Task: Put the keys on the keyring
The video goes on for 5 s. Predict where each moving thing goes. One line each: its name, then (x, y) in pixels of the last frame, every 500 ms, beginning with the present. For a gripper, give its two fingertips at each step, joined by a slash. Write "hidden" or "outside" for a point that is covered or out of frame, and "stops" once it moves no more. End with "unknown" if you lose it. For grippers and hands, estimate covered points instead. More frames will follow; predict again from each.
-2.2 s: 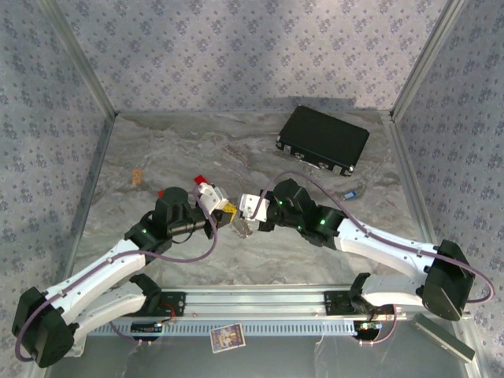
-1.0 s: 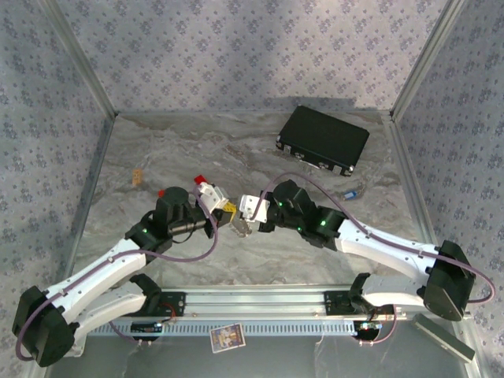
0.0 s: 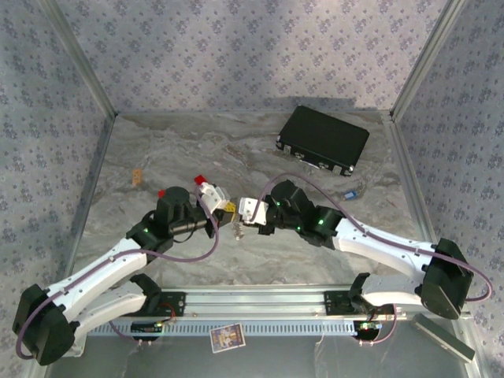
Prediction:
metal keyring with keys: (237, 226) (241, 222) (245, 219) (245, 221) (244, 224) (244, 227) (244, 228) stops
robot's right gripper: (242, 216)/(243, 208) (261, 208)/(263, 199) (253, 207)/(255, 201) (248, 212)/(249, 207) (247, 212)/(247, 207) (244, 212)/(244, 210) (243, 213)/(243, 213) (243, 216)/(243, 215) (242, 217)/(243, 215) (248, 219)/(249, 211) (246, 218)/(246, 216)

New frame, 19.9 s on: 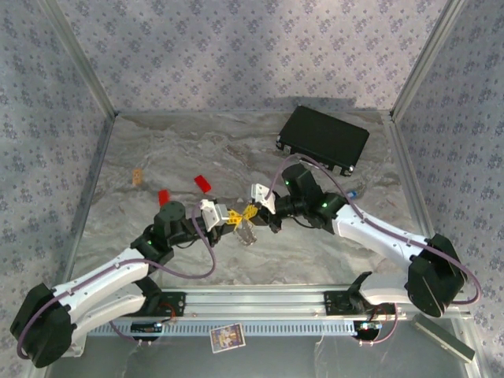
robot's right gripper: (244, 217)/(244, 217) (245, 220)/(245, 219) (244, 222)/(244, 222) (247, 222)/(248, 215) (245, 219)/(245, 216) (246, 219)/(246, 219) (246, 221)/(246, 221) (250, 222)/(250, 217) (250, 220)/(250, 220) (251, 224)/(252, 218) (248, 221)/(248, 217)

